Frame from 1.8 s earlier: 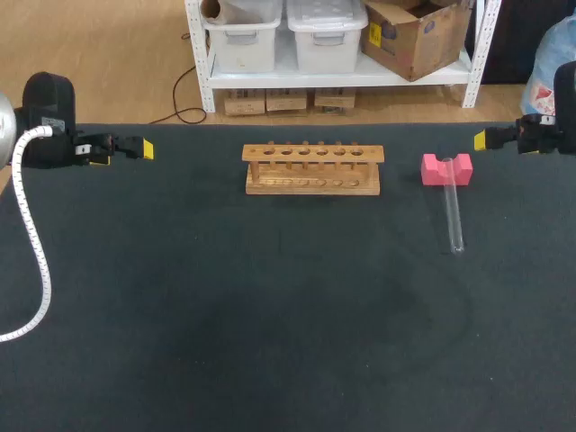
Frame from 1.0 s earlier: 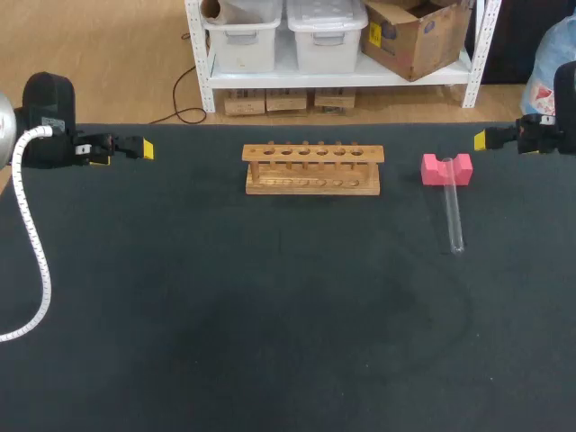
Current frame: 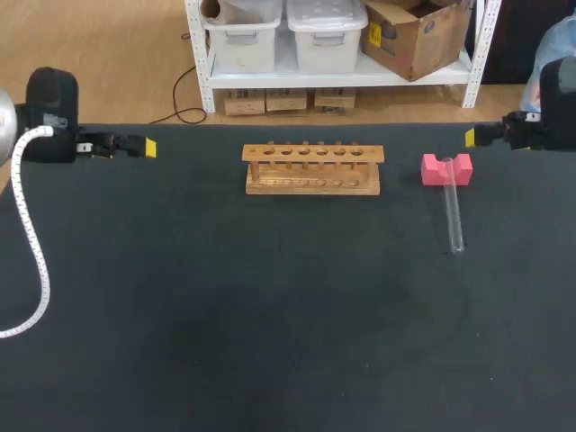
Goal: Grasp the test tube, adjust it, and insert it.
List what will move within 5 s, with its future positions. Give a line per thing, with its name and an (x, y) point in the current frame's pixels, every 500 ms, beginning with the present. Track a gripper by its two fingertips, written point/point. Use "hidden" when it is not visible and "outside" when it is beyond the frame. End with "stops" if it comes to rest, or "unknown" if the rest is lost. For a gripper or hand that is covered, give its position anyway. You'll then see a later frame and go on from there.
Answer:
robot's left gripper: (110, 151)/(151, 150) (96, 138)/(126, 152) (117, 137)/(124, 172) (145, 133)/(148, 168) (154, 130)/(158, 164) stops
robot's right gripper: (469, 141)/(512, 144) (472, 143)/(516, 147) (473, 144)/(517, 151) (474, 145)/(520, 153) (472, 149)/(518, 156) (446, 168)/(494, 170) (434, 181)/(484, 179) (426, 191)/(478, 186) (433, 195)/(481, 189) (434, 198)/(483, 194) (432, 202)/(480, 200)

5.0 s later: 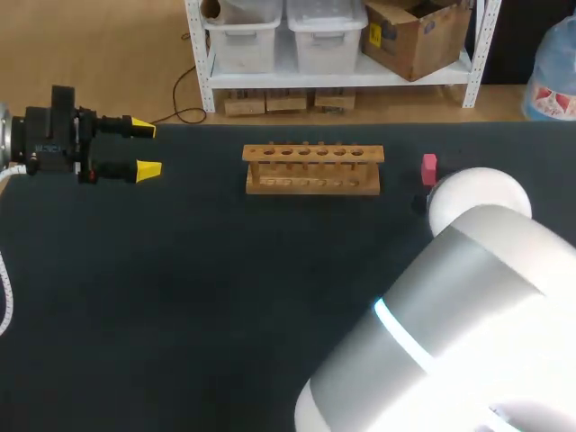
clear glass test tube: hidden hidden hidden hidden hidden (450, 190) (429, 189) (407, 188) (386, 188) (367, 190) (358, 193)
robot's right gripper: (432, 202)/(480, 200) (447, 205)/(473, 204) (450, 208)/(465, 207) (450, 206)/(462, 206) (449, 194)/(461, 194) (443, 189)/(455, 188) (430, 184)/(443, 184) (404, 189)/(416, 189) (377, 187)/(389, 187) (359, 192)/(370, 191) (351, 197)/(363, 196)

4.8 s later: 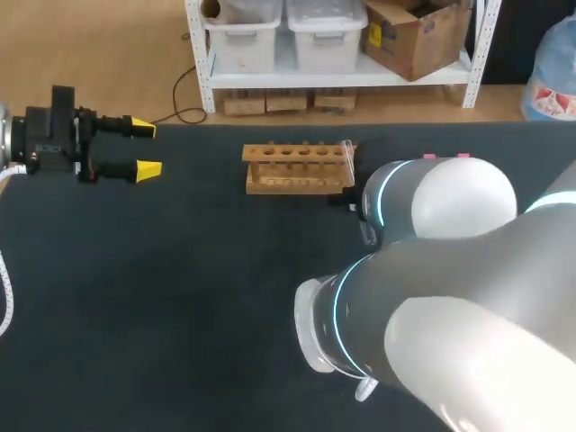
clear glass test tube: (358, 193) (358, 193) (358, 194) (358, 195) (357, 196) (360, 186) (367, 169) (374, 153) (373, 136) (374, 119) (391, 99)
robot's right gripper: (353, 194)/(364, 193) (350, 199)/(361, 198) (354, 198)/(365, 196) (351, 198)/(363, 196) (352, 199)/(364, 198) (353, 201)/(364, 200) (354, 198)/(365, 197) (367, 161)/(379, 161) (372, 138)/(384, 138) (364, 127)/(375, 126) (385, 101)/(395, 99)

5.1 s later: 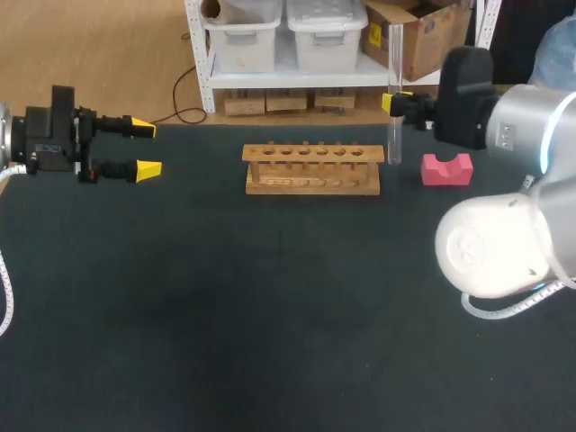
clear glass test tube: (395, 95) (384, 86) (373, 77) (361, 78) (349, 79) (342, 81) (343, 86) (347, 91) (347, 94) (348, 97) (349, 103)
robot's right gripper: (385, 101)/(395, 99) (378, 89)/(387, 87) (362, 84)/(369, 81) (347, 81)/(355, 79) (339, 85)/(347, 81) (332, 87)/(341, 84) (334, 89)/(343, 86) (339, 95)/(348, 92) (337, 100)/(345, 97) (336, 100)/(344, 98) (339, 106)/(347, 104)

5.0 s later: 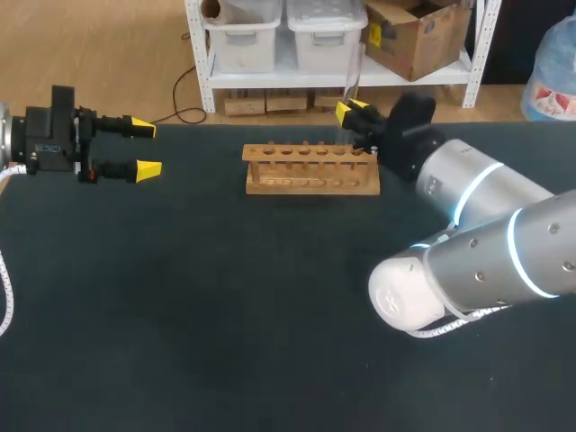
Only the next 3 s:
clear glass test tube: (349, 103) (348, 110) (346, 117) (345, 124) (345, 130) (344, 133) (341, 136)
robot's right gripper: (339, 106)/(347, 104) (337, 116)/(345, 113) (335, 125)/(343, 122) (336, 128)/(344, 126) (335, 134)/(343, 132) stops

